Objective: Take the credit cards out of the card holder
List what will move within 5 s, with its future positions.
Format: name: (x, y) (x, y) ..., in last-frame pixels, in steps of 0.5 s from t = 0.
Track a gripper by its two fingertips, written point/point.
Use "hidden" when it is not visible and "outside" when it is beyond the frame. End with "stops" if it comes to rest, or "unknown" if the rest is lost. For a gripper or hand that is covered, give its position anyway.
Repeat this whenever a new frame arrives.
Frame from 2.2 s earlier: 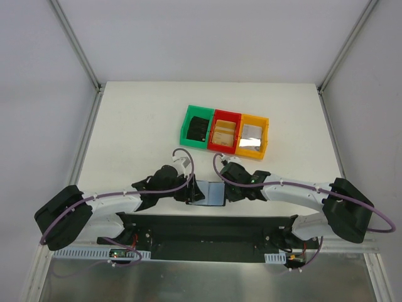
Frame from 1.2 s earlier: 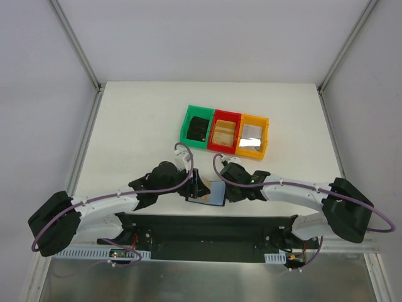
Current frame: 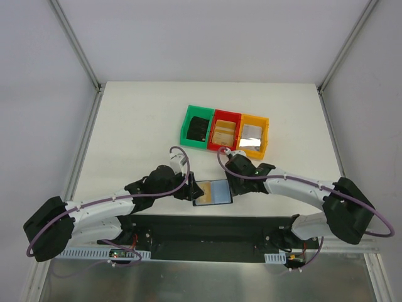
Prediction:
robot's left gripper: (194, 189)/(204, 192) (200, 189)/(206, 191) (203, 194)/(203, 194) (200, 194)/(200, 194) (199, 194)/(200, 194) (198, 193)/(199, 193) stops
robot's right gripper: (234, 191)/(243, 188) (221, 181)/(233, 177) (212, 187)/(217, 186) (207, 189)/(212, 188) (206, 192)/(211, 191) stops

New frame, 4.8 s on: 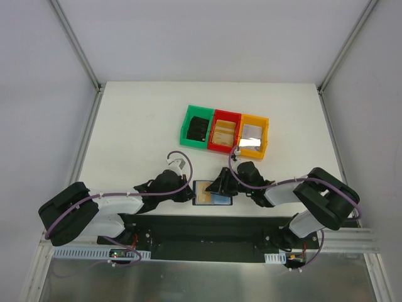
gold credit card: (204, 193) (204, 192) (204, 192) (204, 192) (205, 191) (206, 191) (208, 191) (209, 191) (209, 191) (210, 191) (214, 187)
robot's right gripper: (206, 189)/(210, 191) (206, 188)/(209, 190) (204, 190)/(207, 191) (203, 189)/(206, 191) (204, 189)/(207, 191) (207, 189)/(209, 191) (208, 189)/(210, 190) (210, 189)/(211, 189) (210, 190)/(210, 190) (211, 188)/(211, 188) (216, 190)/(216, 190)

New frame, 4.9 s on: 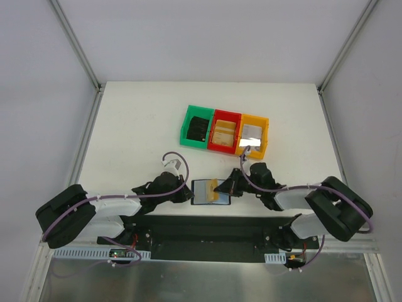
gold credit card: (212, 190) (220, 177) (228, 164) (225, 184) (221, 199) (220, 200) (220, 199) (222, 186) (225, 158) (225, 140) (225, 134)
robot's left gripper: (193, 193)/(193, 193) (191, 193)/(195, 192) (193, 174)/(207, 176) (193, 174)/(199, 186) (209, 190)/(210, 199) (210, 198)/(210, 199) (209, 195)/(209, 195) (207, 186)/(207, 199) (187, 176)/(193, 189) (186, 179)/(193, 189) (187, 181)/(193, 191)
robot's right gripper: (214, 189)/(214, 189) (221, 187)/(221, 187) (231, 164)/(231, 164) (229, 183)/(229, 183) (223, 195)/(223, 195) (221, 197)/(221, 197) (219, 196)/(219, 196) (220, 190)/(220, 190) (225, 150)/(225, 150) (228, 139)/(228, 139) (226, 130)/(226, 130)

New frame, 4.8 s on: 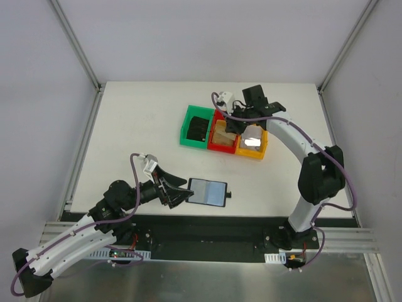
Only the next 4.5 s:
robot's left gripper: (187, 180)/(193, 191) (187, 181)/(193, 191) (187, 182)/(194, 192) (188, 183)/(195, 193) (188, 184)/(195, 194) (188, 184)/(195, 194) (188, 184)/(195, 194) (185, 181)/(194, 191) (173, 176)/(190, 178) (165, 177)/(184, 171)
robot's right gripper: (226, 131)/(226, 131) (225, 131)/(225, 131) (224, 135)/(224, 135) (224, 139)/(224, 139) (224, 140)/(224, 140) (225, 141)/(226, 140) (226, 136)/(227, 134) (221, 118)/(233, 106) (238, 140)/(259, 132) (250, 163)/(271, 159)

